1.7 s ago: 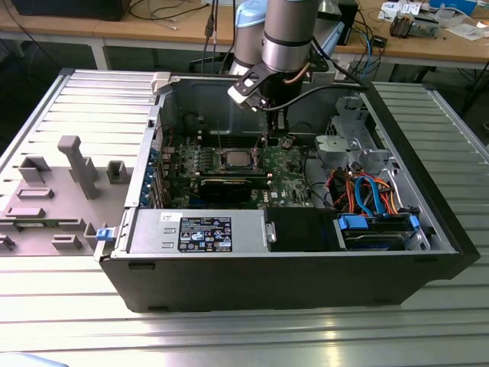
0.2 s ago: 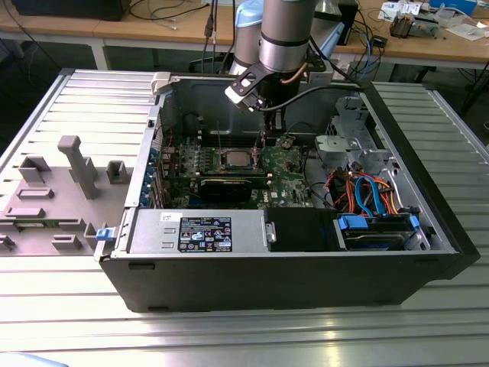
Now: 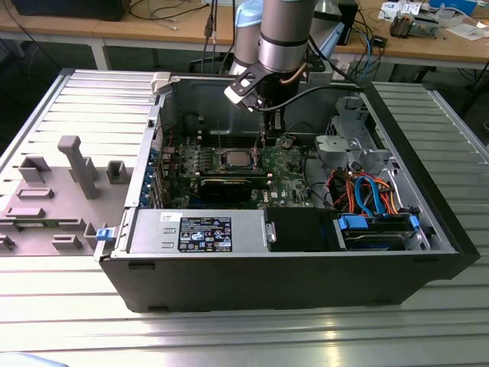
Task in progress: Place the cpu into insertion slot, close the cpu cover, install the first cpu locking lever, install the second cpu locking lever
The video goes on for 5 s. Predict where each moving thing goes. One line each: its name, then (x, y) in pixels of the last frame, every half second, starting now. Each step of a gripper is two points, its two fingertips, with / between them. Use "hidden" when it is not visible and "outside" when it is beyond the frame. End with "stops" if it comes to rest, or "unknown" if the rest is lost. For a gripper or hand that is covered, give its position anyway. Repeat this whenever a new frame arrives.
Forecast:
metal CPU socket cover: (259, 149) (258, 149) (258, 148) (258, 148) (258, 148) (257, 148) (256, 148) (254, 148) (242, 153) (238, 156) (238, 157)

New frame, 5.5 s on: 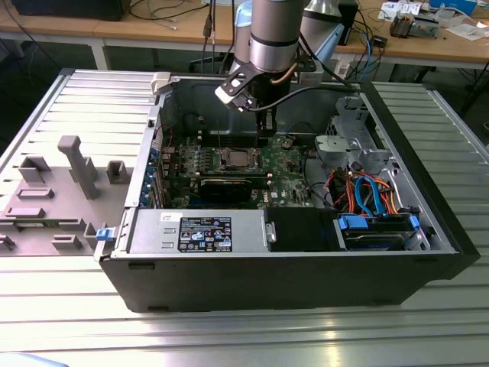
gripper: (261, 145)/(261, 145) (258, 146)/(258, 146) (254, 146)/(254, 146) (254, 146)/(254, 146) (254, 146)/(254, 146) (252, 147)/(252, 146) (249, 147)/(249, 147) (249, 147)/(248, 147) (248, 147)/(248, 147) (244, 148)/(244, 147) (236, 149)/(236, 148)

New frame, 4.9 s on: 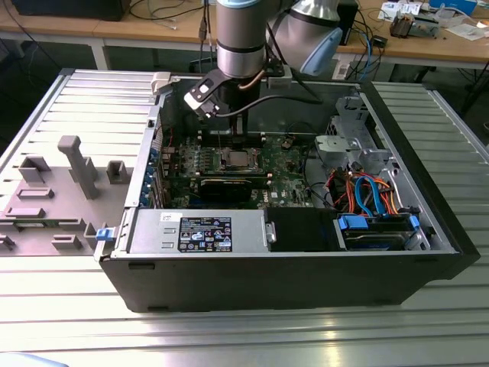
gripper: (237, 148)/(237, 148) (233, 151)/(233, 151) (232, 152)/(232, 151) (232, 152)/(232, 151) (231, 152)/(231, 152) (229, 155)/(229, 154) (229, 158)/(229, 158) (228, 159)/(228, 159) (229, 157)/(229, 157) (237, 158)/(237, 157) (238, 158)/(238, 157)

